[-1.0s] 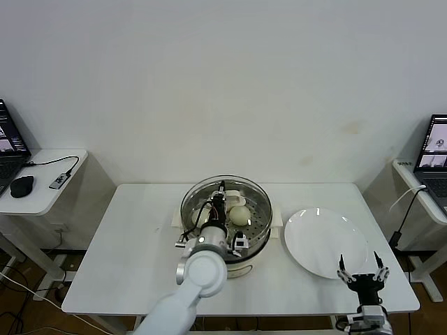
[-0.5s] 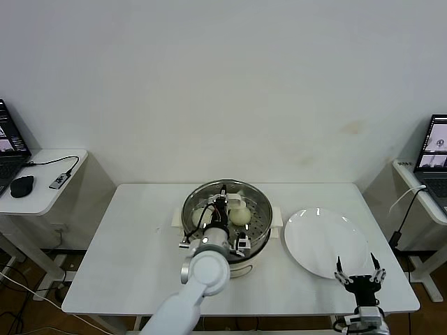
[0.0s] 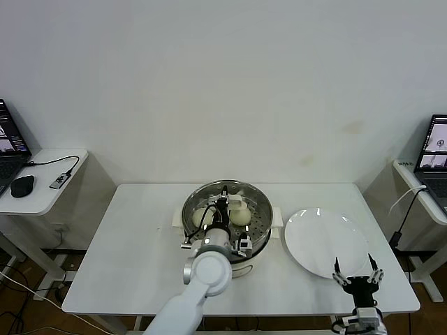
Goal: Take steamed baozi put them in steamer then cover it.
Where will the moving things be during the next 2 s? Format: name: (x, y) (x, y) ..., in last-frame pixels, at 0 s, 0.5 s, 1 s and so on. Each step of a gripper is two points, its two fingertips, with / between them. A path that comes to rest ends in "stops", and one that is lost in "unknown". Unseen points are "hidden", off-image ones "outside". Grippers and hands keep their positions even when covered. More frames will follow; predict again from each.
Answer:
robot's left gripper: (228, 184)/(228, 187) (223, 179)/(225, 193) (212, 183)/(219, 205) (169, 214)/(194, 232) (137, 249)/(169, 256)
robot's right gripper: (369, 254)/(338, 256) (367, 254)/(336, 257) (365, 256)/(334, 259) (354, 253)/(324, 257) (347, 260)/(317, 266)

